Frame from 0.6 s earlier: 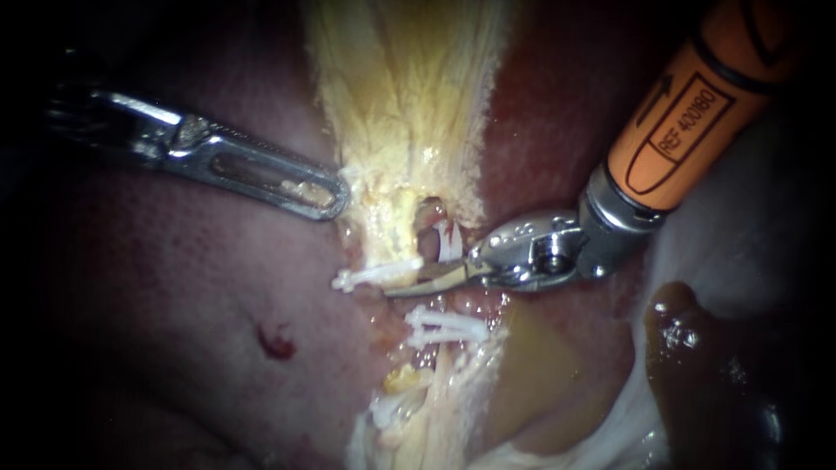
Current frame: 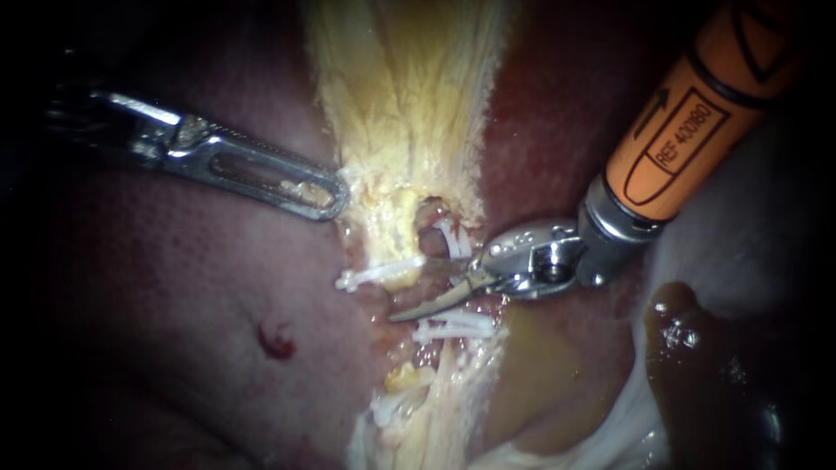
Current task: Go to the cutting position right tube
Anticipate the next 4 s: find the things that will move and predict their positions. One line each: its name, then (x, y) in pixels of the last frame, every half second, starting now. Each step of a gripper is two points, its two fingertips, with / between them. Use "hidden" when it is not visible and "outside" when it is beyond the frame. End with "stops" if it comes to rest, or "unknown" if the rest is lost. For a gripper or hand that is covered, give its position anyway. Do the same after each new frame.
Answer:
white plastic surgical clip: (455, 244) (447, 246) (443, 249) (445, 252) (446, 253) (440, 253) (434, 254) (432, 257) (432, 261)
white plastic surgical clip: (453, 326) (448, 332) (443, 337) (441, 337) (440, 338) (438, 338) (435, 340) (433, 345) (433, 350)
white plastic surgical clip: (380, 273) (371, 270) (364, 268) (363, 268) (363, 268) (358, 263) stops
thin tissue tube: (457, 290) (452, 289) (447, 289) (445, 289) (444, 289) (442, 288) (437, 288) stops
left gripper: (347, 201)/(342, 206) (339, 195)/(334, 200) (333, 189)/(327, 196) (332, 189)/(327, 196) (332, 189)/(327, 196) (329, 183)/(323, 190) (328, 177)/(323, 184) stops
right gripper: (391, 316)/(389, 319) (422, 283)/(426, 321) (447, 262)/(449, 328) (445, 273)/(434, 336) (423, 276)/(411, 337) (398, 285)/(400, 350) (380, 287)/(389, 351) (373, 286)/(377, 349) (363, 293)/(375, 359)

